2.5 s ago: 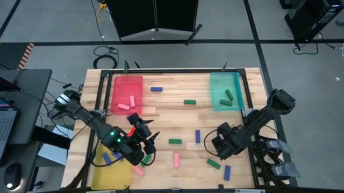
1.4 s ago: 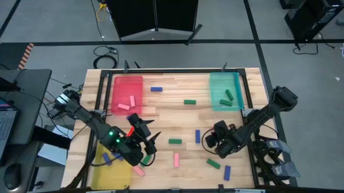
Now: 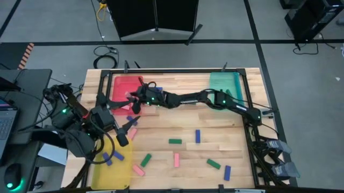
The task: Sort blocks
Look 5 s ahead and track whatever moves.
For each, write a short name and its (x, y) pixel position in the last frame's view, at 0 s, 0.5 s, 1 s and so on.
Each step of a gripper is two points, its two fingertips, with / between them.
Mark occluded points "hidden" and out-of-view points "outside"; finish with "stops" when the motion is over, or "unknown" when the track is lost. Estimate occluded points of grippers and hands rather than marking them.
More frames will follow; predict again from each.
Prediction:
pink block: (130, 98) (130, 101) (130, 103) (131, 106) (131, 106) hidden hidden (131, 106) hidden (131, 106) (131, 106)
green block: (175, 142) (175, 142) (175, 142) (175, 142) hidden hidden hidden (215, 89) (222, 94) (223, 96) (223, 96)
robot's left gripper: (132, 101)/(140, 115) (135, 106)/(143, 119) (165, 117)/(169, 128) (176, 132)/(177, 142) (176, 138)/(176, 148) (184, 131)/(184, 135) (203, 97)/(205, 100) (218, 87)/(219, 90) (221, 91)/(224, 94) (223, 86)/(226, 91) (219, 84)/(221, 88)
robot's right gripper: (127, 98)/(129, 94) (139, 95)/(142, 89) (185, 105)/(187, 98) (203, 116)/(205, 107) (205, 117)/(208, 108) (210, 120)/(213, 111) (211, 123)/(213, 113) stops

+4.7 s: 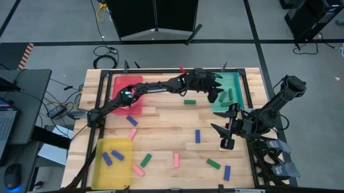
green block: (190, 102) (190, 102) (190, 102) (190, 102) hidden (190, 102) (192, 96) hidden hidden (218, 92) (218, 92)
robot's left gripper: (221, 85)/(223, 90) (210, 83)/(211, 87) (171, 87)/(172, 91) (154, 100)/(156, 104) (150, 110)/(152, 115) (152, 115)/(153, 120) (159, 122)/(160, 127) (170, 128)/(171, 132) (177, 127)/(179, 131) (176, 137)/(174, 145) (181, 153)/(175, 157)
robot's right gripper: (212, 124)/(214, 113) (211, 124)/(214, 113) (194, 104)/(198, 97) (186, 105)/(189, 99) (188, 107)/(188, 100) (189, 106)/(190, 101) (190, 101)/(190, 97) (212, 86)/(215, 83) (227, 91)/(231, 89) (212, 95)/(222, 89) (207, 99)/(214, 93)

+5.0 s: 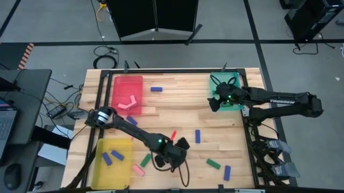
robot's left gripper: (181, 153)/(175, 157) (182, 159)/(175, 161) (180, 158)/(175, 161) (179, 157)/(175, 159) (182, 153)/(179, 155) (174, 127)/(172, 130) (166, 101)/(166, 104) (138, 87)/(140, 90) (125, 94)/(128, 97) (127, 88)/(134, 92) (128, 86)/(132, 90)
robot's right gripper: (207, 99)/(214, 93) (206, 102)/(213, 95) (206, 101)/(213, 95) (205, 101)/(212, 94) (205, 101)/(212, 94) (204, 101)/(211, 94) (204, 100)/(210, 93) (201, 99)/(207, 91) (187, 106)/(192, 97) (166, 106)/(169, 96) (159, 96)/(160, 86)

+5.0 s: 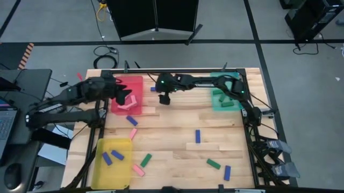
blue block: (156, 89) (156, 89) (156, 89) (156, 89) (156, 89) (156, 89) (156, 88) (156, 87) (143, 104) (129, 124) (119, 142)
robot's right gripper: (159, 96)/(160, 86) (158, 95)/(159, 85) (161, 95)/(161, 86) (160, 92)/(161, 88) (160, 93)/(160, 88) (161, 92)/(161, 88) (161, 91)/(161, 88) (161, 90)/(161, 87) (149, 101)/(149, 98) (129, 136)/(128, 131) (121, 147)/(121, 143)

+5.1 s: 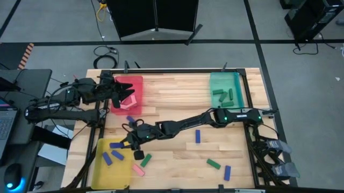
robot's left gripper: (133, 85)/(135, 90) (133, 84)/(135, 89) (134, 86)/(136, 92) (135, 92)/(137, 98) (136, 118)/(140, 123) (131, 133)/(135, 137) (131, 131)/(136, 135) (132, 131)/(137, 136) (130, 130)/(137, 136) (129, 129)/(137, 135) (130, 132)/(137, 137)
robot's right gripper: (121, 147)/(121, 142) (122, 147)/(121, 140) (120, 140)/(119, 133) (146, 125)/(147, 119) (191, 111)/(193, 105) (200, 112)/(203, 106) stops

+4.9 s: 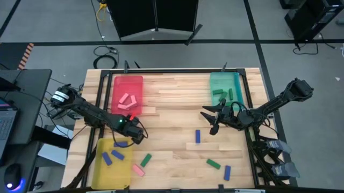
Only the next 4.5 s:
robot's left gripper: (130, 131)/(137, 136) (129, 132)/(135, 136) (130, 133)/(133, 135) (138, 115)/(141, 118) (129, 93)/(133, 95) (129, 94)/(136, 100) (154, 103)/(160, 110) (161, 112)/(165, 121) (153, 121)/(157, 131) (148, 125)/(151, 136)
robot's right gripper: (201, 112)/(203, 107) (201, 112)/(203, 107) (201, 112)/(203, 107) (201, 112)/(203, 107) (201, 112)/(202, 107) (200, 114)/(202, 108) (187, 124)/(189, 118) (192, 131)/(198, 125) (193, 138)/(202, 134) (194, 139)/(197, 138)

